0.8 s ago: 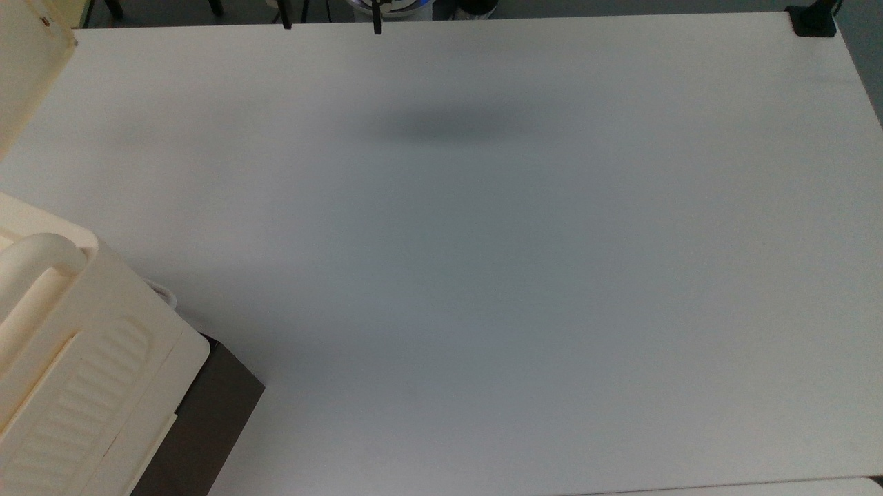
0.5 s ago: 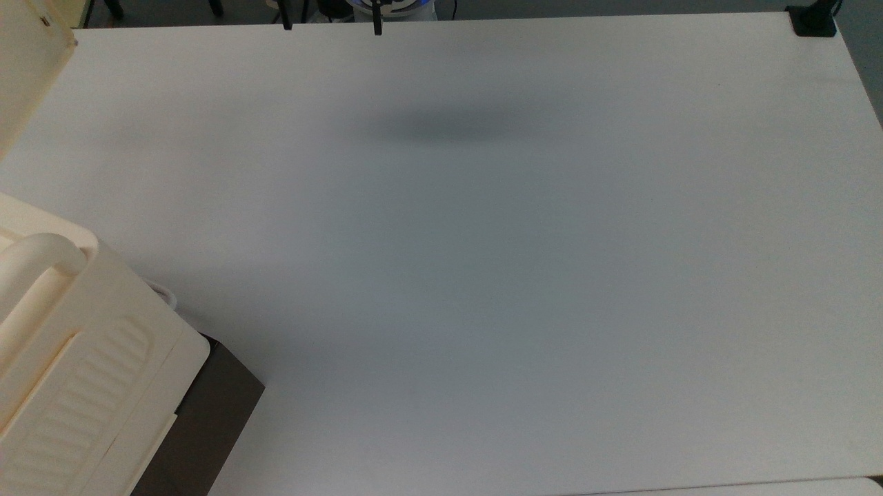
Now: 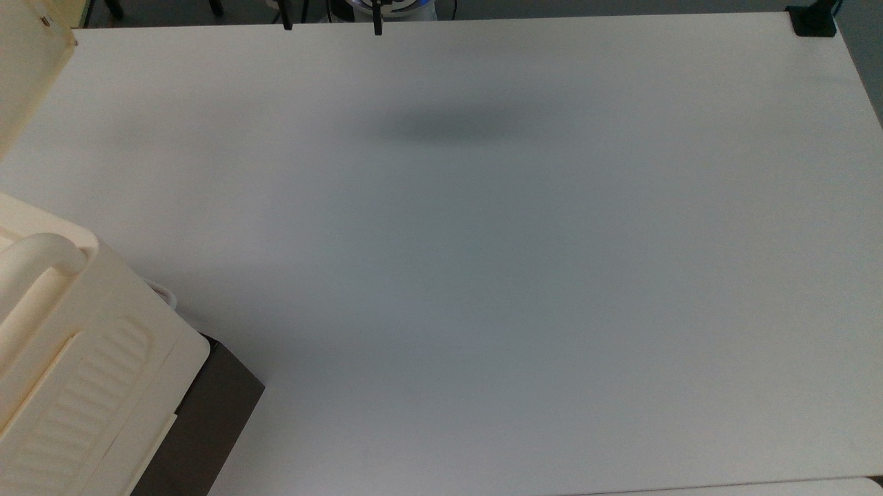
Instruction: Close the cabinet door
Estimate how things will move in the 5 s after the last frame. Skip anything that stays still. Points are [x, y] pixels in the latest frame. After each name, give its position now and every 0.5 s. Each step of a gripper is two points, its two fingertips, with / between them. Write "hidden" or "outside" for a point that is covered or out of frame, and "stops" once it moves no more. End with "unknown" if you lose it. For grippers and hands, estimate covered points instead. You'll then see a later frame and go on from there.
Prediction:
cream plastic cabinet door: [19, 69] [19, 69] [19, 69] [19, 69] [19, 69] [19, 69] [22, 70] [48, 82] [81, 142] [65, 219] hidden
black robot gripper: [288, 29]/[378, 33] outside outside outside outside outside outside outside [11, 149]/[3, 138] outside outside

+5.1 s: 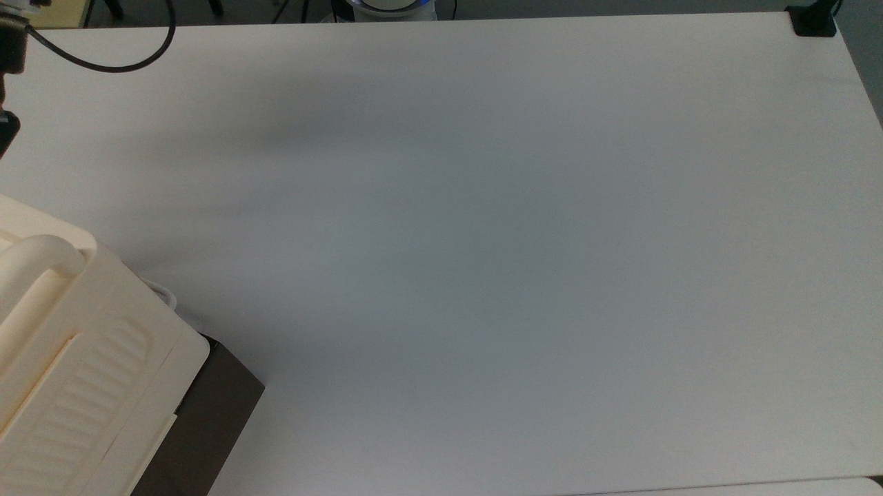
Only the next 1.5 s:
black robot gripper: outside [64, 176]/[53, 161] [208, 40]/[200, 29] outside

